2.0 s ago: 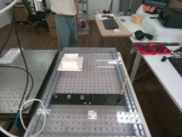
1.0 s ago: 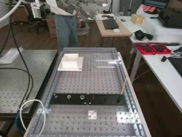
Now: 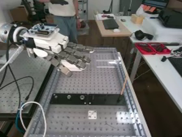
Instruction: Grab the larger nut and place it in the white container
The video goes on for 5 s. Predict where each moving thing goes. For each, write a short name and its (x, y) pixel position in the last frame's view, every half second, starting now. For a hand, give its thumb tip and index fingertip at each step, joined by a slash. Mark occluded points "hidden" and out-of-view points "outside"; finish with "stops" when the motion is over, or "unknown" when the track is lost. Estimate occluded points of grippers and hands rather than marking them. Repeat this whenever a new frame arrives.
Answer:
five-fingered robot hand: (76, 58)/(93, 51) (67, 84)/(78, 84) (64, 93)/(71, 92) (65, 95)/(72, 93) (66, 96)/(71, 94) (66, 97)/(72, 95) (67, 97)/(72, 96) stops
human hand in black glove on the left: (64, 2)/(68, 3) (63, 10)/(67, 12) (63, 15)/(67, 16) (63, 17)/(66, 19) (63, 17)/(66, 19) (63, 18)/(66, 20) (63, 19)/(67, 20) stops

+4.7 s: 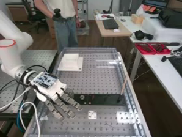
five-fingered robot hand: (67, 98)/(72, 97) (67, 98)/(72, 97) (67, 98)/(72, 96) (67, 97)/(72, 96) (68, 95)/(73, 93) (73, 77)/(77, 75) (77, 59)/(82, 57) (78, 49)/(83, 46) (75, 51)/(80, 48) (74, 55)/(81, 52) (76, 52)/(86, 47)
human hand in black glove on the left: (64, 20)/(67, 21) (64, 20)/(67, 21) (64, 20)/(67, 21) (64, 20)/(67, 21) (65, 18)/(68, 19) (66, 14)/(69, 15) (67, 10)/(71, 10) (68, 9)/(71, 8) (67, 11)/(71, 10) (67, 11)/(70, 10) (64, 7)/(68, 6)

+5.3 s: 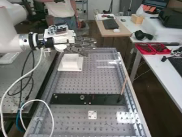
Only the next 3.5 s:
five-fingered robot hand: (80, 46)/(92, 40) (82, 36)/(96, 28) (84, 34)/(101, 26) (88, 36)/(105, 28) (89, 36)/(106, 28) (89, 34)/(106, 27) (88, 32)/(105, 25) (87, 31)/(104, 23)
bare human hand on the right: (78, 26)/(79, 28) (97, 24)/(102, 25) (104, 24)/(110, 24) (104, 25)/(110, 25) (104, 22)/(109, 22) (98, 21)/(102, 22) (91, 22)/(94, 23) (84, 22)/(85, 24)

